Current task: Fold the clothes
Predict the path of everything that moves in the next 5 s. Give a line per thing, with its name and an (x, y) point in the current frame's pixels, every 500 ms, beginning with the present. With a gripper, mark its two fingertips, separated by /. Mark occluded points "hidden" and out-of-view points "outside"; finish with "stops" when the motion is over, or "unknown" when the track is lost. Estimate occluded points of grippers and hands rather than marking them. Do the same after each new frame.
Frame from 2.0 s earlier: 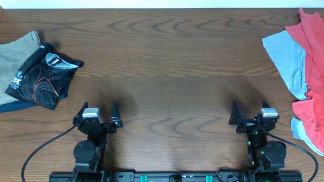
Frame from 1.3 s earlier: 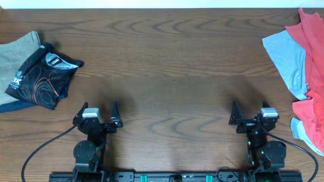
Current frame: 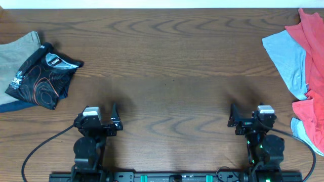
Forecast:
red T-shirt: (314, 78) (314, 78) (314, 78) (314, 78) (314, 78) (314, 78) (314, 78) (314, 76) (314, 73) (314, 73) (314, 48)
robot's right gripper: (232, 104)/(259, 104) (235, 104)/(262, 105) (235, 94)/(261, 97) (282, 87)/(304, 104) (303, 102)/(317, 121) (308, 101)/(318, 117) (310, 107)/(312, 111) (312, 106)/(312, 106) outside outside outside

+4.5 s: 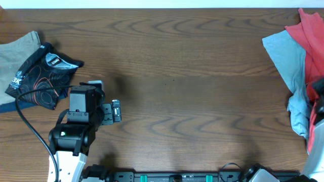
red T-shirt: (314, 73) (314, 48) (287, 65) (260, 82) (254, 86) (254, 86) (254, 86) (254, 86) (254, 86) (255, 85) (255, 83)
robot's left gripper: (91, 105)/(117, 105) (91, 105)/(117, 104) (91, 105)/(117, 104) (91, 105)/(117, 104) (91, 105)/(117, 104) (91, 105)/(117, 104) (91, 105)/(117, 104) (98, 101)/(122, 95) (130, 110)/(149, 103) (169, 119)/(188, 115) (199, 123)/(200, 123)
robot's right gripper: outside outside (262, 28)/(262, 28) (253, 21)/(253, 21) (253, 21)/(253, 21) (257, 5)/(257, 5) (296, 43)/(321, 47) (274, 86)/(307, 93) (276, 94)/(308, 105) stops

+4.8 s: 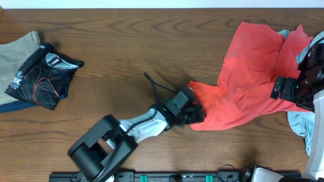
red T-shirt: (256, 85) (254, 80) (226, 71) (221, 72) (221, 71) (189, 74) (177, 75) (176, 75) (175, 75) (176, 75) (180, 74)
light blue shirt: (302, 89) (302, 89) (289, 94) (287, 94) (287, 94) (265, 96) (258, 97) stops
robot's left gripper: (194, 121)/(207, 120) (182, 106)/(182, 106) (138, 66)/(139, 66) (133, 66)/(134, 66) (128, 68)/(128, 67) (84, 61)/(84, 61) (87, 69)/(99, 57) (130, 99)/(147, 90) (160, 117)/(178, 113) (173, 111)/(173, 111) (142, 103)/(143, 103)
robot's right gripper: (275, 94)/(306, 105) (272, 90)/(302, 101) (258, 96)/(275, 104) (244, 109)/(260, 119) (258, 111)/(260, 112) (281, 120)/(282, 122) (264, 99)/(268, 103) (238, 85)/(253, 90) (243, 95)/(260, 102) (253, 98)/(257, 100) (259, 97)/(271, 104)

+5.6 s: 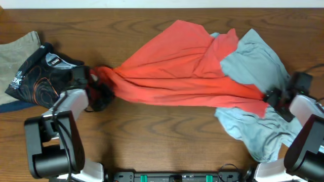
red T-shirt: (185, 72) (193, 74) (200, 76) (199, 75) (192, 73) (175, 66) (170, 65) (170, 67) (171, 79) (170, 82) (170, 82)
light blue shirt: (262, 97) (268, 99) (272, 101) (272, 101) (266, 101) (254, 103) (251, 103) (255, 104) (271, 110) (273, 111) (273, 111)
robot's left gripper: (113, 95)/(113, 95) (118, 95)/(118, 94) (149, 111)/(156, 107) (168, 106)/(175, 104) (145, 69)/(146, 69) (109, 75)/(122, 66) (153, 102)/(167, 98) (171, 104)/(171, 104) (135, 117)/(135, 117) (119, 113)/(119, 112) (125, 115)/(132, 111)
robot's right gripper: (270, 101)/(286, 115) (284, 105)/(299, 125) (276, 97)/(292, 116) (262, 80)/(283, 93) (263, 82)/(285, 93) (242, 90)/(260, 96) (217, 95)/(236, 94) (239, 95)/(241, 95) (290, 114)/(296, 120) (266, 85)/(279, 94) (240, 95)/(261, 97)

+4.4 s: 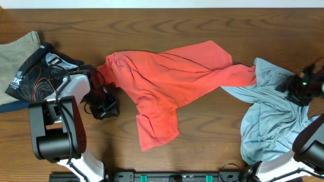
light blue shirt: (273, 111) (273, 111) (273, 111) (277, 113) (286, 117) (286, 116) (286, 116) (290, 114) (302, 109) (305, 109) (305, 109)
robot's left gripper: (118, 113)/(119, 113) (125, 113)/(126, 113) (137, 114)/(150, 110) (145, 113)/(146, 113) (144, 112)/(144, 112) (143, 112)/(144, 112) (143, 112)/(144, 112) (143, 113)/(144, 112) (143, 113)/(144, 113) (143, 113)/(144, 113) (121, 113)/(122, 113)
robot's right gripper: (274, 88)/(286, 97) (241, 93)/(261, 95) (242, 96)/(258, 97) (277, 87)/(277, 87) outside (273, 73)/(282, 78) (248, 117)/(257, 122) (272, 118)/(284, 128) (320, 129)/(323, 134) (322, 93)/outside (268, 85)/(278, 93)

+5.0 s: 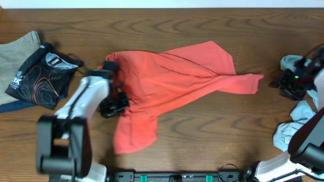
red T-shirt: (167, 86) (164, 85) (164, 85) (164, 85) (164, 85) (164, 85) (165, 85) (173, 77) (184, 79) (198, 88) (199, 69)
robot's left gripper: (121, 113)/(122, 113) (104, 106)/(104, 105) (104, 106)/(105, 106) (104, 106)/(105, 106) (104, 106)/(104, 106) (104, 106)/(105, 106) (106, 107)/(106, 107) (106, 90)/(106, 90) (77, 70)/(78, 70) (69, 62)/(69, 62) (95, 17)/(95, 17)
robot's right gripper: (268, 85)/(278, 93) (236, 92)/(250, 99) (233, 97)/(247, 105) (230, 93)/(242, 101) (237, 98)/(237, 98) (248, 94)/(248, 94) (253, 98)/(253, 98) (262, 87)/(262, 87) (315, 60)/(315, 60) outside (298, 16)/(298, 16)

